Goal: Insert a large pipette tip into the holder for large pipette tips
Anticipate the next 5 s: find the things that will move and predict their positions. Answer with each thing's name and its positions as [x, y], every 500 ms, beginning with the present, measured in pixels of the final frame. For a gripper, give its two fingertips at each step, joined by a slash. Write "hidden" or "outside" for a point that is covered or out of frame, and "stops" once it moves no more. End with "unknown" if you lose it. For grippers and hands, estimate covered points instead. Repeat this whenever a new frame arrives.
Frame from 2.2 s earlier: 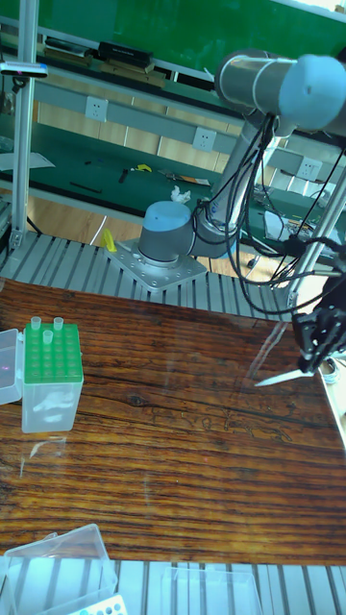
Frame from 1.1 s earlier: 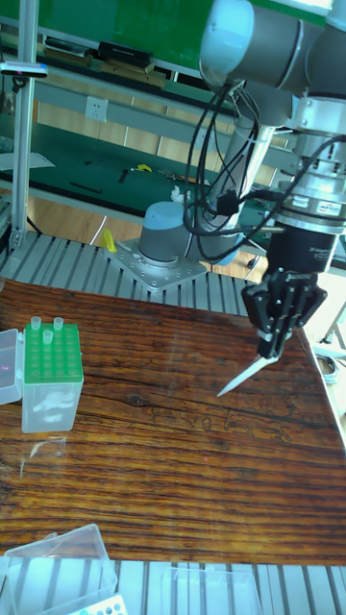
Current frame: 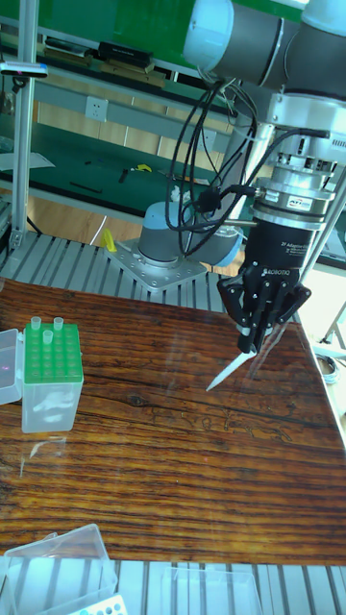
large translucent pipette tip: [231, 369] [189, 364] [146, 359] [109, 344] [107, 336] [108, 330] [88, 321] [67, 313] [50, 309] [44, 322] [41, 330]
black two-finger gripper: [243, 351]/[256, 352] [198, 342]/[212, 343] [153, 333]/[167, 335] [115, 320]/[129, 322] [111, 314]/[125, 315] [110, 308]/[124, 309] [87, 298]/[102, 299] [64, 287]/[79, 289] [44, 282]/[60, 284] [37, 297]/[53, 299] [34, 306]/[49, 307]

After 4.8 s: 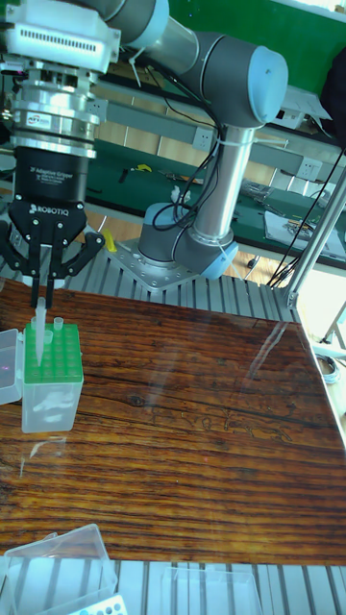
large translucent pipette tip: [41, 331] [42, 329] [44, 327] [45, 325] [61, 317] [66, 316] [62, 321] [57, 326] [57, 323] [57, 321] [52, 323]
black two-finger gripper: [34, 306]/[49, 307] [36, 305]/[51, 306] [38, 302]/[54, 303] [40, 300]/[56, 302] [55, 290]/[70, 291] [60, 287]/[75, 288] [57, 289]/[71, 291] [53, 292]/[68, 294] [53, 289]/[67, 290] [52, 287]/[66, 289] [47, 292]/[61, 293]

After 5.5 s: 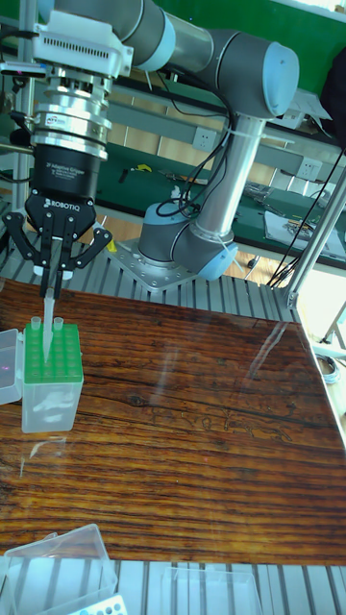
large translucent pipette tip: [48, 325] [45, 327] [41, 330] [39, 333] [40, 337] [39, 339] [38, 343] [39, 347] [40, 350] [43, 356] [45, 376]
black two-finger gripper: [43, 296]/[57, 298] [40, 299]/[54, 301] [36, 302]/[50, 304] [35, 306]/[49, 308] [36, 310]/[50, 311] [35, 312]/[49, 314] [32, 316]/[47, 317] [33, 321]/[47, 323] [34, 325]/[47, 326] [35, 323]/[50, 325] [35, 320]/[54, 323]

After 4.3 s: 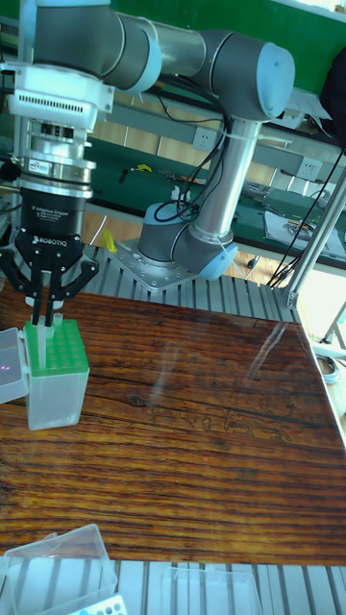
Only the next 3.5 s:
large translucent pipette tip: [42, 349] [44, 368] [47, 387] [47, 391] stops
black two-finger gripper: [35, 324]/[48, 326] [35, 322]/[53, 324] [35, 319]/[57, 321] [53, 320]/[72, 322] [83, 322]/[96, 324] [112, 324]/[120, 326] [131, 322]/[136, 323] [138, 318]/[143, 319]

